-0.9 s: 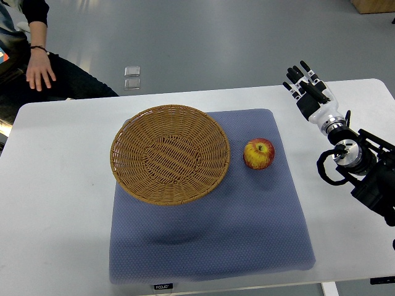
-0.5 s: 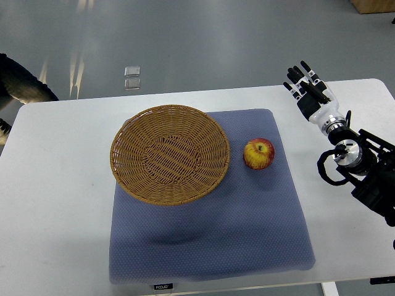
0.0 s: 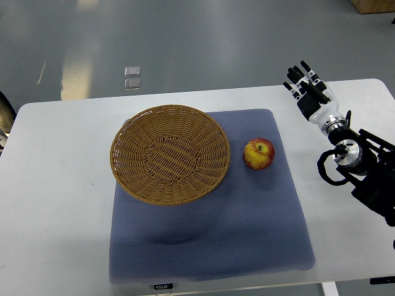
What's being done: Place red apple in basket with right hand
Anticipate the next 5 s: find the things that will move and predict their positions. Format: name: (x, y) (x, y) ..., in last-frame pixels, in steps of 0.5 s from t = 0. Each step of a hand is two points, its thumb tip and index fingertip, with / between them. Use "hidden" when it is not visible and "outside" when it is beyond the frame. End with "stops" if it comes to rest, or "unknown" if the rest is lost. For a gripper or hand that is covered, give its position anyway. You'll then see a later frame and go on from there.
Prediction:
red and yellow apple: (259, 154) (259, 154) (259, 154) (259, 154) (259, 154) (259, 154) (259, 154) (259, 154) (259, 154) (259, 155) (260, 143)
black and white robot hand: (290, 70)/(302, 62) (286, 72)/(299, 61) (283, 74)/(295, 60) (279, 76)/(292, 59) (275, 102)/(278, 77) (272, 129)/(265, 95) (268, 155)/(251, 113) (265, 169)/(249, 128) (259, 170)/(242, 134) (253, 171)/(240, 146) (254, 157)/(242, 136)

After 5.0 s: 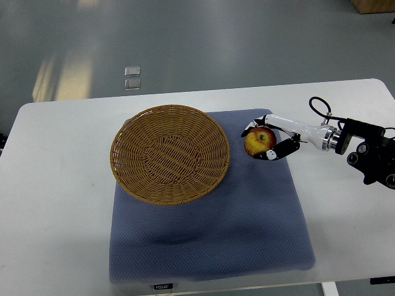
red and yellow apple: (260, 142) (238, 102) (186, 119) (172, 135) (173, 136) (165, 143) (166, 158) (169, 143) (173, 144) stops
black and white robot hand: (254, 157)/(242, 136) (232, 117)/(218, 96) (180, 136)/(164, 114) (167, 152)/(150, 129) (167, 157)/(144, 125) (172, 150)/(149, 113) (205, 120)/(193, 76) (251, 90)/(259, 60) (278, 74)/(289, 58) (288, 72)/(299, 62) (286, 76)/(298, 65)

